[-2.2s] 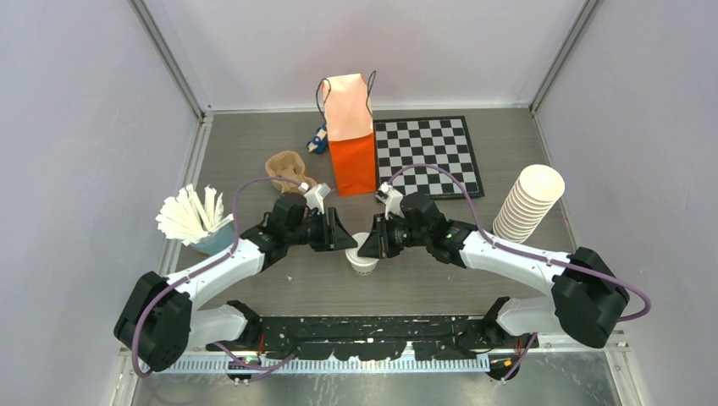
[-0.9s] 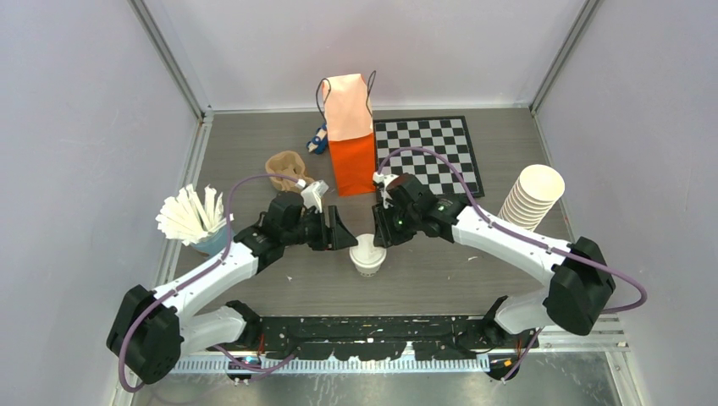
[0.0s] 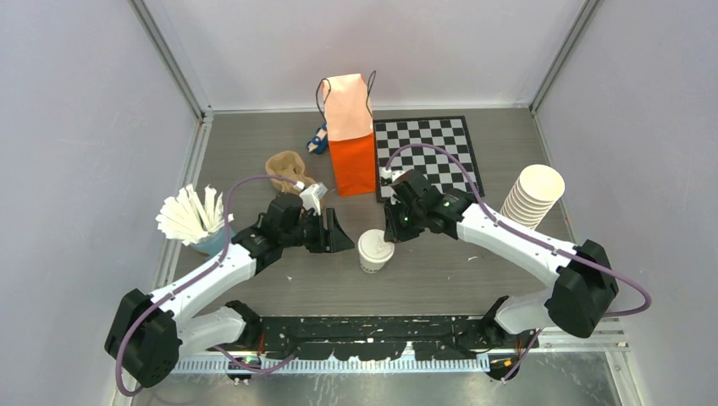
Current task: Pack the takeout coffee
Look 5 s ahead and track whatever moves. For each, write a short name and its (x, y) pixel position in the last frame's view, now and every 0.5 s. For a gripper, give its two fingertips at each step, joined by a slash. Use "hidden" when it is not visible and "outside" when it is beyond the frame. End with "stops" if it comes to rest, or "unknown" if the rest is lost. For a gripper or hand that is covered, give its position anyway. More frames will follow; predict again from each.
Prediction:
white lidded coffee cup: (376, 250) (393, 241) (422, 229) (447, 220) (458, 222) stops
robot's left gripper: (341, 244)/(353, 244) (340, 243)/(353, 243) (335, 248)/(347, 249) (321, 243)/(336, 243) (297, 231)/(315, 230) (293, 225)/(306, 223) (293, 224)/(302, 223) (296, 225)/(299, 225) (297, 227)/(298, 227) (296, 216)/(297, 216) (310, 224)/(311, 224)
robot's right gripper: (388, 238)/(391, 237) (406, 231)/(409, 230) (446, 218)/(450, 218) (457, 212)/(461, 213) (453, 205)/(464, 207) (445, 204)/(455, 204) (442, 207)/(451, 207) (441, 208)/(451, 208) (440, 209)/(452, 208) (446, 205)/(458, 206) (492, 177)/(509, 179)

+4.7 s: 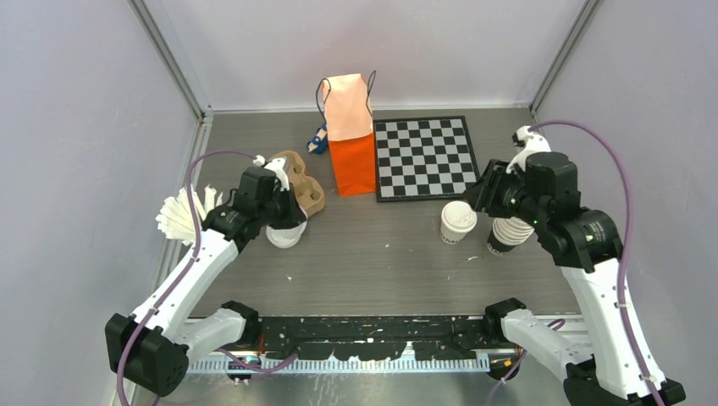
stack of paper cups: (525, 209) (525, 209) (525, 209) (525, 209) (525, 209) (525, 209) (525, 209) (523, 209) (523, 209) (491, 210) (507, 217)
white paper cup: hidden (538, 188) (538, 188) (538, 188) (538, 188) (538, 188) (538, 188) (543, 167) (539, 156) (481, 166) (485, 171)
robot's right gripper: (466, 193)/(480, 195) (503, 170)/(523, 173) (516, 160)/(537, 163) (512, 162)/(529, 164) (519, 173)/(527, 174) (520, 176)/(526, 176) (526, 174)/(526, 174) (539, 146)/(540, 146) (542, 133)/(543, 133) (478, 148)/(480, 148) (483, 156)/(485, 155)

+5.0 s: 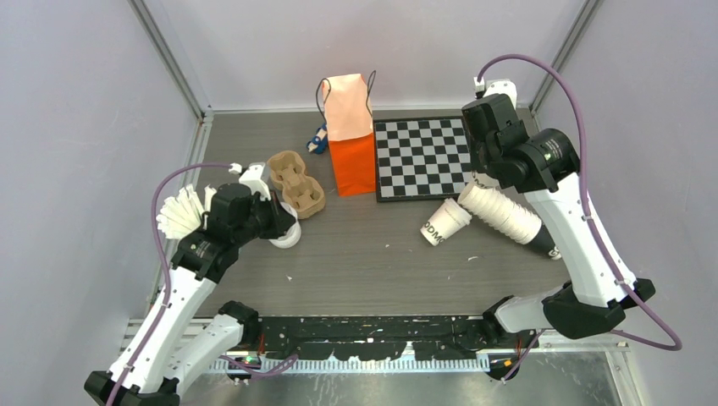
white lidded coffee cup: (445, 222) (442, 237) (450, 249) (457, 261) (461, 269) (463, 275) (461, 271) (459, 264) (456, 258) (453, 252) (449, 246)
stack of paper cups: (508, 218) (510, 219) (512, 219) (513, 220) (512, 226) (512, 226) (512, 227) (513, 227) (514, 217) (515, 208) (526, 190)
white paper cup: (486, 172) (451, 183) (418, 208) (386, 234) (378, 240) stops
robot's right gripper: (485, 156)/(487, 156) (445, 170)/(446, 170) (367, 235)/(369, 234) (365, 236)/(384, 224) (426, 188)/(458, 186) (447, 194)/(472, 189) (466, 203)/(486, 199) (486, 206)/(494, 203) (497, 198)/(504, 197) (516, 190)/(524, 192) (539, 180)/(547, 184)

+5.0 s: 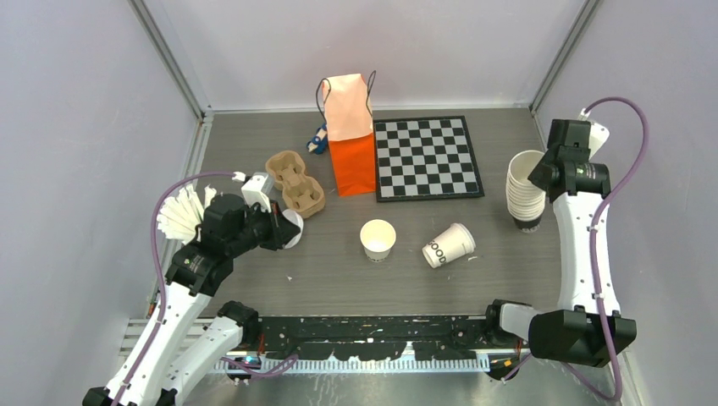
stack of paper cups: (526, 191) (516, 176) (515, 172) stops
white plastic lid: (291, 228) (291, 228) (295, 229) (301, 231) (309, 230) (324, 226) (338, 221) (348, 218) stops
robot's left gripper: (298, 227)/(299, 227) (298, 227)/(299, 227) (297, 227)/(298, 227) (297, 227)/(298, 227) (325, 231)/(326, 231) (337, 212)/(337, 212) (341, 208)/(341, 208) (342, 212)/(342, 212) (342, 214)/(342, 214) stops
robot's right gripper: (539, 180)/(547, 184) (535, 175)/(540, 178) (534, 159)/(549, 168) (529, 145)/(557, 164) (428, 205)/(454, 209) (379, 232)/(393, 199) (351, 247)/(363, 207) (348, 237)/(362, 198) (345, 238)/(358, 198) stops

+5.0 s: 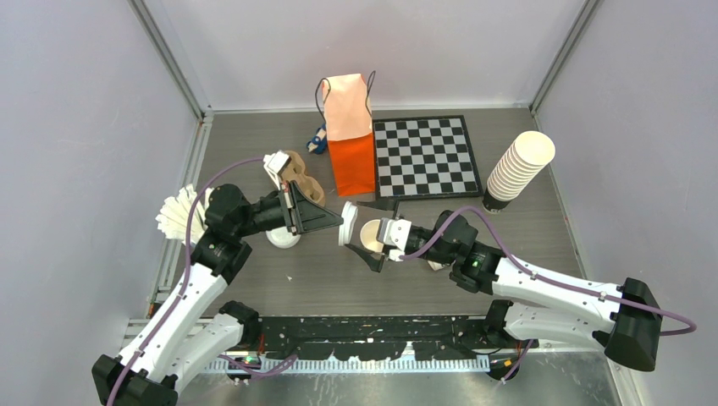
white plastic lid: (348, 223) (349, 223) (359, 227) (369, 232) (376, 234) stops
robot's left gripper: (342, 218)/(342, 218) (342, 217)/(342, 217) (337, 215)/(344, 214) (326, 219)/(347, 217) (322, 225)/(341, 220) (326, 228)/(342, 222) (327, 228)/(342, 221) (328, 230)/(343, 224) (329, 231)/(343, 224) (333, 233)/(347, 227) (352, 234)/(363, 230)
robot's right gripper: (346, 241)/(357, 202) (348, 240)/(357, 206) (368, 233)/(384, 204) (379, 230)/(402, 211) (376, 244)/(400, 227) (372, 239)/(396, 223) (372, 240)/(395, 225) (374, 241)/(398, 225) (371, 242)/(397, 224) (370, 236)/(396, 219) (388, 225)/(409, 219)

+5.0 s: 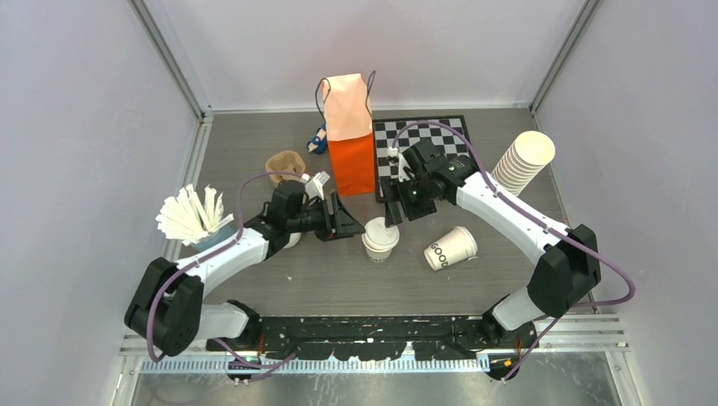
robot's left gripper: (353, 234)/(364, 229) (358, 231)/(367, 227) (360, 238)/(369, 234) (362, 239)/(369, 236) (362, 238)/(366, 237) (363, 238)/(366, 237) (363, 236)/(369, 235) (364, 234)/(371, 233) stops
robot's right gripper: (387, 225)/(408, 219) (382, 228)/(399, 223) (383, 231)/(398, 227) (382, 230)/(396, 227) (383, 233)/(397, 230) (385, 233)/(396, 231) (385, 228)/(399, 227) (392, 223)/(407, 222) (393, 222)/(400, 222) stops

